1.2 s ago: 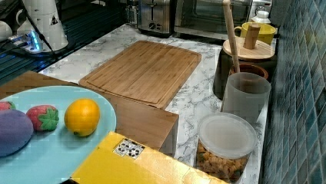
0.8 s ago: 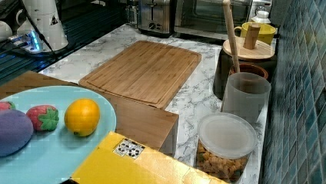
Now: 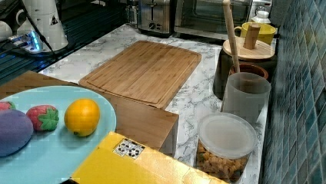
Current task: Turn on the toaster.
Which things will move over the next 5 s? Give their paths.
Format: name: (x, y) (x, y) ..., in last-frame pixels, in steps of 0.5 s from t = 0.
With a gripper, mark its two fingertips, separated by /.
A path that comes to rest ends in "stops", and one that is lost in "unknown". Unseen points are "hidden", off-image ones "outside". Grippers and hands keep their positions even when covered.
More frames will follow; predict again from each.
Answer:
toaster lever: (151, 5) (151, 5) (151, 5) (151, 5) (151, 5) (151, 5) (151, 5) (151, 5) (151, 6) (151, 10) (151, 13)
black robot gripper: outside outside outside outside outside outside outside outside (149, 4)/(153, 5) (149, 9)/(153, 10) (149, 12)/(153, 13)

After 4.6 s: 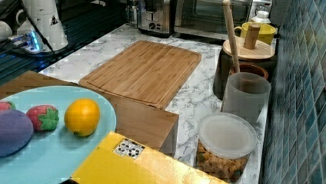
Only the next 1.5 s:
toaster lever: (151, 11) (151, 14) (151, 17) (151, 19)
black robot gripper: (149, 10)/(153, 11) (149, 13)/(153, 13) (149, 15)/(153, 16) (149, 18)/(153, 18)

